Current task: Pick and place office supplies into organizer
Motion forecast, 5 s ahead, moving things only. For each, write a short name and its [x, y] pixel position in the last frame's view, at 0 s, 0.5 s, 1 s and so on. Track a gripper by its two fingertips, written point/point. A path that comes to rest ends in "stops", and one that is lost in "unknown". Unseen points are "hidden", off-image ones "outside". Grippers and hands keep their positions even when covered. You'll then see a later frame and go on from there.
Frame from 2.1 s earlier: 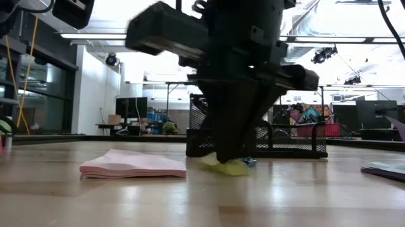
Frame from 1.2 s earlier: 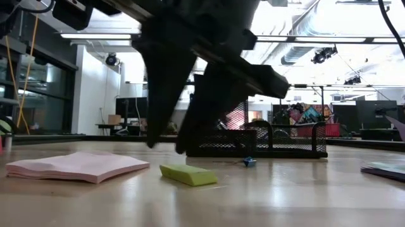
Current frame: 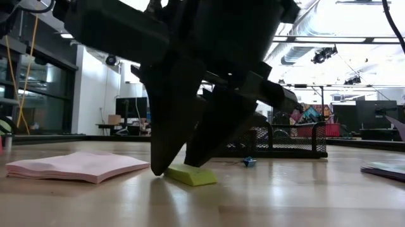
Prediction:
yellow eraser: [188, 175] [187, 175] [187, 176] [187, 176] hidden [175, 174] [172, 170] [182, 172] [190, 172] [197, 172] [190, 172]
robot's right gripper: [159, 168]/[186, 168] [151, 179]/[180, 177] [165, 181]/[194, 176] [166, 186]/[194, 178] [165, 191]/[183, 186] [164, 165]/[169, 164] [163, 135]/[163, 135] [172, 144]/[180, 144] [145, 147]/[190, 148] [147, 171]/[188, 168] [164, 170]/[171, 170]

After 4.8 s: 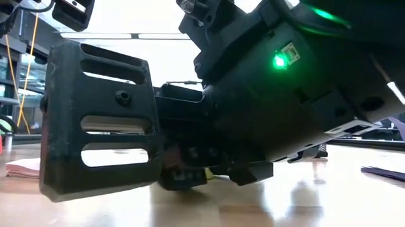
yellow eraser: [190, 172] hidden [180, 68] [208, 61] [189, 29] [189, 39] [189, 50] [203, 76] [221, 105] [229, 126] [229, 135]
robot's right gripper: [159, 173]/[176, 171] [144, 135]/[152, 135] [166, 62]/[172, 62] [194, 75]/[199, 74] [163, 39]/[168, 40] [116, 71]/[123, 73] [158, 32]/[162, 37] [196, 82]/[199, 85] [213, 116]/[217, 117] [216, 130]/[219, 131] [205, 126]/[225, 132]

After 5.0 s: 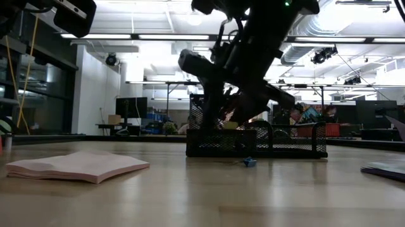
blue binder clip: [249, 162] [249, 162] [249, 162] hidden [249, 162] hidden hidden hidden hidden hidden [206, 125]
robot's right gripper: [205, 126]/[225, 132] [188, 90]/[213, 97] [229, 72]/[254, 83] [206, 153]/[232, 146] [224, 146]/[248, 139] [231, 163]/[256, 158] [237, 168]/[253, 165] [240, 157]/[244, 156] [235, 146]/[240, 146] [202, 99]/[208, 100] [189, 107]/[194, 107]

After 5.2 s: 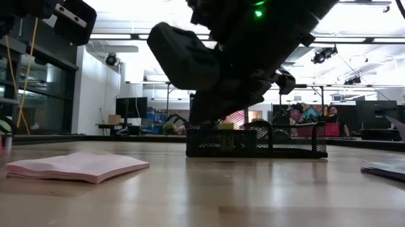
blue binder clip: [206, 125] [212, 107] [212, 115] [209, 119] hidden hidden hidden hidden hidden hidden hidden
purple sticky note pad: [397, 169] [397, 169] [397, 169] [397, 169] [397, 169] [397, 169] [397, 169] [397, 169] [394, 169] [393, 169] [387, 159]
robot's left gripper: outside outside outside outside outside outside [89, 6]/[84, 2] [86, 27]/[81, 24] [91, 24]/[87, 21] stops
robot's right gripper: [195, 119]/[199, 119] [204, 96]/[208, 97] [203, 112]/[207, 113] [199, 112]/[211, 114] [211, 57]/[226, 62] outside/[344, 12] outside outside outside outside outside

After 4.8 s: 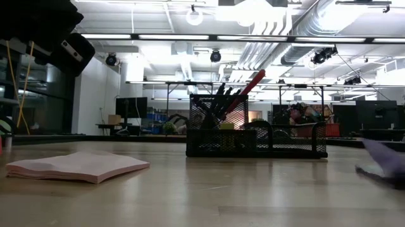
purple sticky note pad: [392, 169] [377, 139] [376, 164] [373, 165] [370, 165] [371, 171] [372, 178] [373, 180] [375, 180] [356, 154] [337, 128]
robot's left gripper: [91, 26]/[87, 22] [91, 38]/[88, 35] [97, 73]/[94, 70] [103, 62]/[100, 58] [102, 61]/[98, 57] [103, 61]/[100, 57] [102, 61]/[99, 58] [90, 58]/[87, 54] [91, 58]/[88, 54] [91, 60]/[87, 56] [93, 60]/[90, 57]
robot's right gripper: outside [380, 93]/[380, 93] [397, 85]/[397, 84] [381, 105]/[391, 102] [377, 159]/[381, 142] [400, 177]/[399, 164] outside [375, 192]/[375, 191] [368, 133]/[362, 130] [379, 209]/[370, 193] [343, 201]/[344, 198]

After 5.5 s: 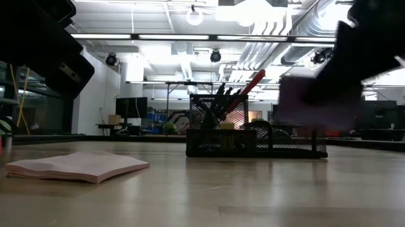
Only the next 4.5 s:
purple sticky note pad: [319, 103] [306, 110] [293, 118] [294, 129] [303, 142] [313, 155] [312, 154] [311, 154] [310, 144] [311, 108]
robot's left gripper: [93, 60]/[89, 57] [93, 67]/[89, 64] [92, 72]/[89, 69] [92, 72]/[89, 69] [91, 84]/[88, 81] stops
robot's right gripper: [302, 99]/[302, 99] [281, 99]/[282, 99] [267, 105]/[274, 103] [262, 111]/[283, 102] [279, 95]/[296, 87] [331, 131]/[325, 114] [344, 170]/[329, 139] [339, 168]/[333, 155] [333, 156]/[333, 156] [327, 95]/[327, 95]

